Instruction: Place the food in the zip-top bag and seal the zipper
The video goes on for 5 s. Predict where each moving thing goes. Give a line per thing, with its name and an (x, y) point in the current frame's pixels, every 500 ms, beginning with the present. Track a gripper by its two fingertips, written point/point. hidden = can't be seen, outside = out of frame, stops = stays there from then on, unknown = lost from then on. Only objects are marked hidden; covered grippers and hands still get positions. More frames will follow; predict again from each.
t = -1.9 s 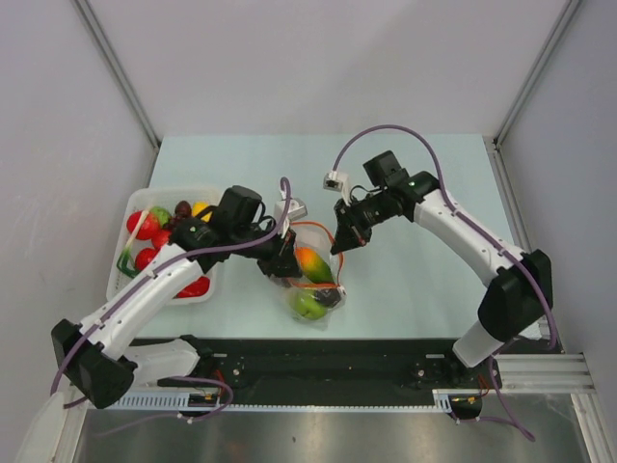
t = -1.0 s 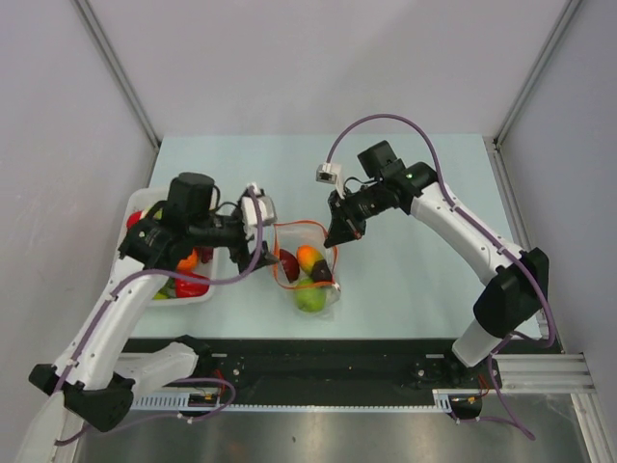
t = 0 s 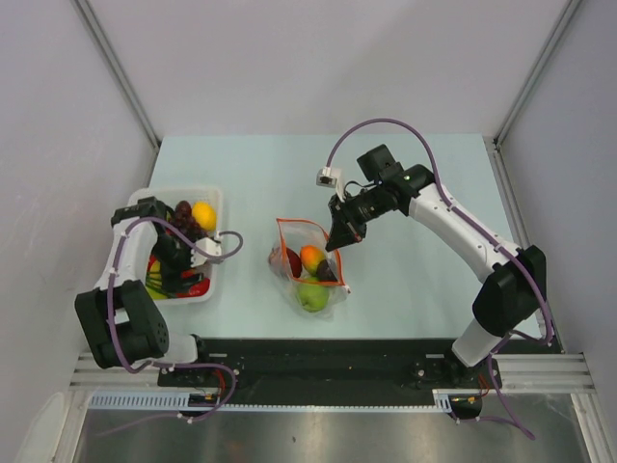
clear zip-top bag with orange zipper: (308, 268) (308, 268) (308, 267) (309, 268) (310, 269) (310, 270) (307, 270) (303, 270) (299, 271) (295, 273) (294, 275)
red bell pepper: (192, 285) (192, 285) hidden (255, 194) (293, 228) (297, 256) (291, 265) (285, 267) (282, 270) stops
orange-green mango: (313, 260) (313, 260) (314, 260) (313, 261) (312, 261) (312, 261) (308, 263) (302, 265) (300, 266) stops
dark purple fruit: (326, 271) (326, 271) (327, 270) (325, 270) (324, 272) (324, 273) (322, 270) (319, 265) (316, 262) stops
dark red fruit: (286, 262) (286, 262) (287, 262) (288, 262) (289, 264) hidden hidden (273, 288) (275, 290) stops
robot's left gripper: (189, 266)/(188, 293) (194, 274)/(190, 295) (186, 230)/(184, 254) (259, 178)/(257, 210) (304, 222)/(290, 248) (301, 225)/(278, 259) (296, 259)/(276, 280) (297, 275)/(297, 275) (290, 284)/(290, 284) stops
robot's right gripper: (326, 249)/(326, 249) (327, 249)/(327, 249) (327, 248)/(327, 248) (325, 248)/(325, 248) (323, 249)/(323, 249) (322, 249)/(322, 249) (321, 251)/(321, 251) (300, 258)/(301, 251) (353, 248)/(362, 227) (346, 272)/(352, 253) (334, 272)/(335, 266)

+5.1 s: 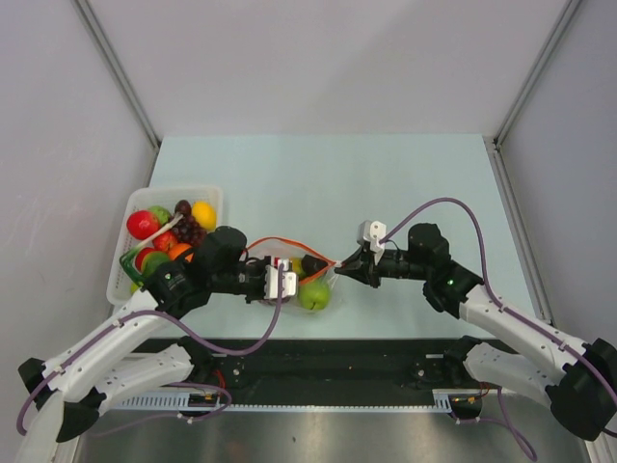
clear zip-top bag with orange zipper: (294, 275) (295, 277) (293, 277) (294, 278) (306, 274) (326, 268) (334, 257) (331, 236) (329, 215) (326, 243) (328, 255)
red bell pepper: (281, 274) (283, 281) (282, 277) (282, 277) (292, 275) (308, 270) (315, 260) (314, 247) (312, 234) (310, 261) (312, 271)
green apple: (314, 294) (319, 290) (321, 291) (322, 291) (333, 283) (348, 272) (357, 262) (353, 244) (349, 225) (349, 252) (351, 259)
orange-green mango: (298, 268) (301, 270) (301, 269) (301, 269) hidden hidden hidden hidden (334, 199) (332, 233) (332, 243)
dark purple fruit: (313, 264) (315, 260) (315, 262) (314, 264) (320, 261) (330, 256) (337, 251) hidden hidden (332, 264) (334, 275)
dark red fruit: (277, 293) (280, 293) (280, 294) (280, 295) (290, 292) (306, 287) (314, 283) hidden hidden (304, 236) (306, 246)
white and green vegetable: hidden hidden hidden hidden hidden hidden hidden hidden (339, 194) (338, 215) (337, 223)
robot's left gripper: (290, 285)/(290, 285) (310, 234)/(312, 259) (337, 247)/(337, 266) (341, 258)/(341, 260) (326, 254)/(326, 256) (297, 253)/(298, 255) (275, 251)/(275, 252) (280, 208)/(281, 209) (280, 228)/(281, 229) (289, 280)/(289, 281) (275, 237)/(285, 271)
robot's right gripper: (334, 269)/(334, 268) (334, 262)/(334, 262) (334, 262)/(334, 262) (335, 262)/(335, 262) (342, 256)/(342, 256) (364, 238)/(364, 238) (384, 232)/(384, 232) (383, 197)/(383, 197) (370, 207)/(370, 207) (376, 270)/(376, 269) (386, 270)/(396, 242)

